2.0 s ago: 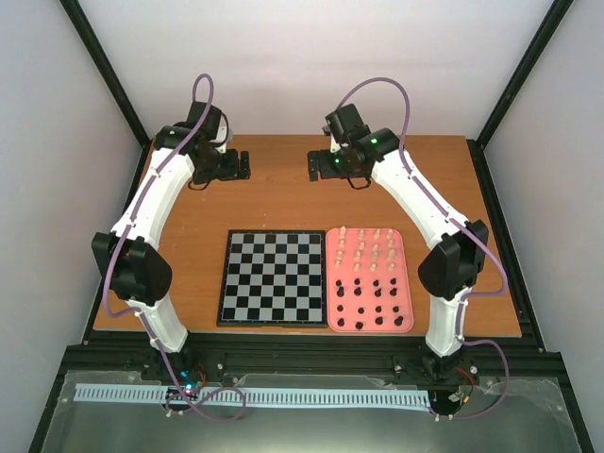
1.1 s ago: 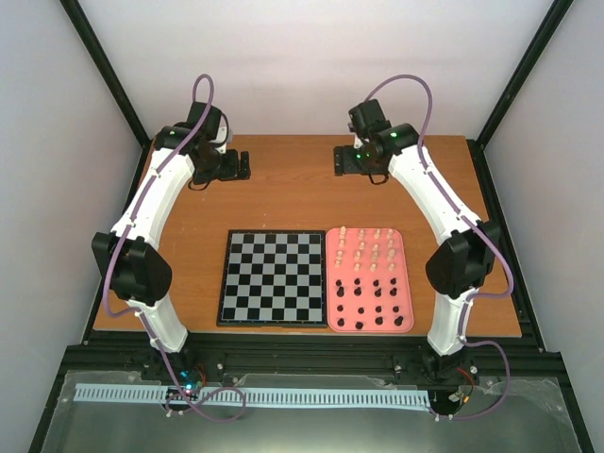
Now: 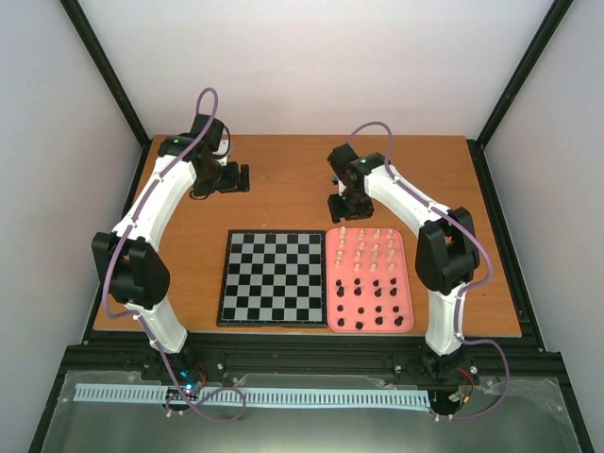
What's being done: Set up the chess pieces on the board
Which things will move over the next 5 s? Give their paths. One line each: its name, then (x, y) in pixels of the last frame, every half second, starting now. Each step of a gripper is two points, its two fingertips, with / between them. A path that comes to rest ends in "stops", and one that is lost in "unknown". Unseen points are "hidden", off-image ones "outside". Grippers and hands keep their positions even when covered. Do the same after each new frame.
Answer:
white chess rook: (390, 234) (390, 234) (390, 234) (390, 234) (390, 234) (390, 234) (390, 234) (388, 232) (373, 207) (328, 223) (320, 235)
robot's right gripper: (335, 222)/(354, 219) (360, 216)/(374, 217) (386, 231)/(399, 233) (388, 231)/(400, 233) (387, 233)/(398, 234) (386, 234)/(396, 235) (386, 233)/(393, 234) (389, 233)/(392, 233) (378, 205)/(381, 205) (321, 222)/(324, 222) (316, 233)/(319, 232)

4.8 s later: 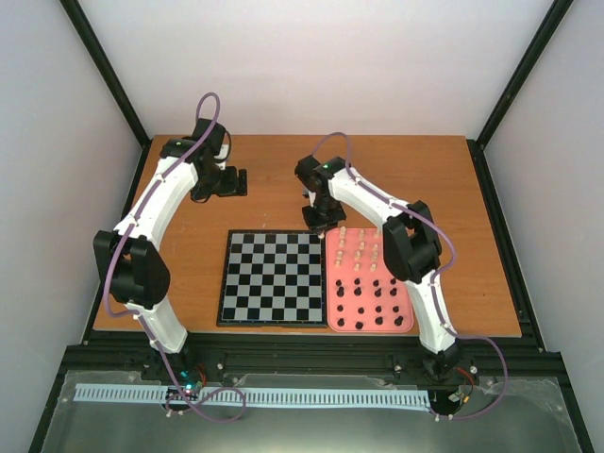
white chess knight: (377, 233) hidden hidden hidden hidden hidden hidden (377, 233) (377, 233) (377, 233) (363, 201)
robot's right gripper: (319, 234)/(321, 233) (312, 236)/(315, 235) (313, 237)/(316, 236) (313, 237)/(317, 236) (306, 238)/(319, 233) (318, 211)/(337, 206) (369, 229)/(386, 228) (372, 232)/(384, 232) (372, 234)/(381, 234) (375, 235)/(379, 235) (371, 200)/(375, 200)

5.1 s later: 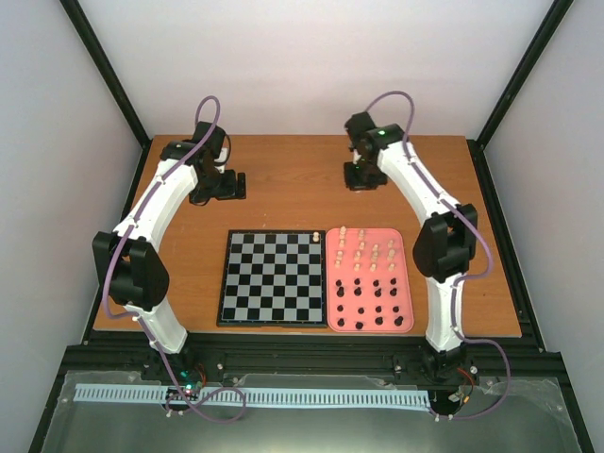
white chess knight: (358, 189) (308, 213) (301, 232) stops
robot's left gripper: (209, 198)/(244, 196) (179, 208)/(214, 200) (181, 210)/(215, 201) stops
robot's right gripper: (355, 189)/(359, 189) (305, 215)/(309, 214) (299, 234)/(302, 233) (303, 241)/(307, 239) (303, 239)/(306, 238) stops

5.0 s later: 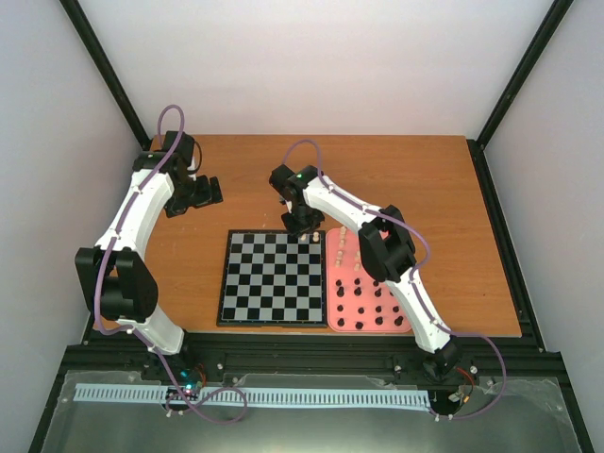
white chess bishop: hidden hidden hidden (361, 234) (361, 234) (361, 234) (359, 224) (336, 197) (290, 223) (292, 234) (292, 235)
robot's right gripper: (299, 236)/(306, 233) (292, 234)/(306, 227) (333, 208)/(350, 204) (355, 229)/(371, 226) (356, 232)/(367, 230) (358, 236)/(366, 235) (361, 235)/(364, 234) (330, 181)/(333, 180) (287, 221)/(289, 220) (290, 236)/(293, 235) (291, 236)/(293, 235)

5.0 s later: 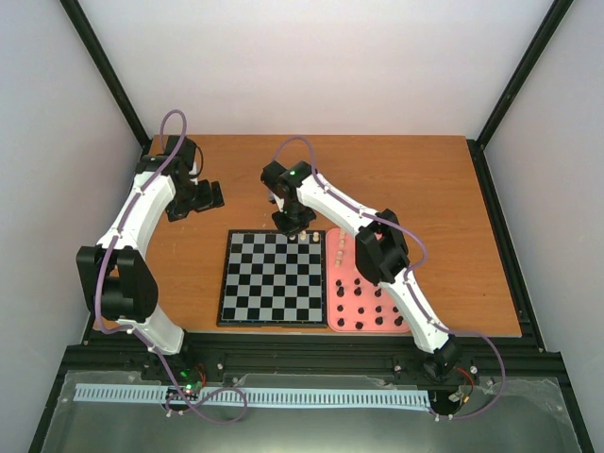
white chess queen: (343, 232) (343, 232) (343, 232) (343, 232) (343, 232) (343, 232) (343, 232) (343, 229) (340, 219) (302, 221) (279, 225)
robot's right gripper: (291, 236)/(293, 235) (291, 237)/(294, 236) (289, 237)/(294, 235) (283, 237)/(295, 231) (297, 209)/(313, 203) (335, 227)/(350, 223) (337, 234)/(349, 231) (339, 234)/(346, 233) (338, 219)/(341, 218) (282, 208)/(285, 207) (276, 228)/(279, 226)

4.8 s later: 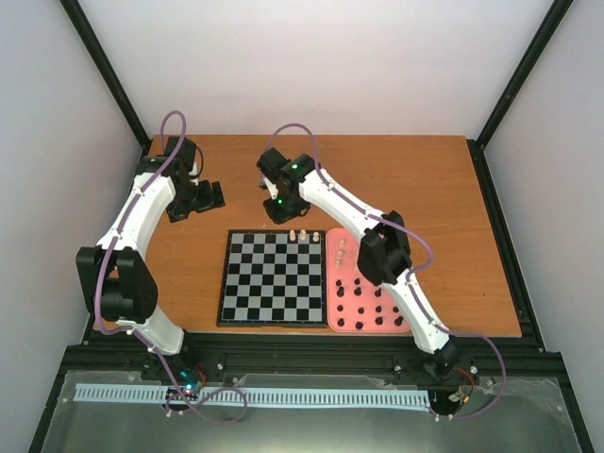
white chess queen: (279, 222) (279, 230) (280, 234) stops
robot's right gripper: (278, 222)/(281, 220) (277, 231)/(280, 230) (280, 236)/(283, 234) (279, 236)/(283, 233) (277, 236)/(284, 232) (270, 227)/(286, 218) (328, 203)/(348, 197) (388, 250)/(408, 251) (384, 252)/(401, 254) (385, 253)/(398, 254) (389, 254)/(394, 254)

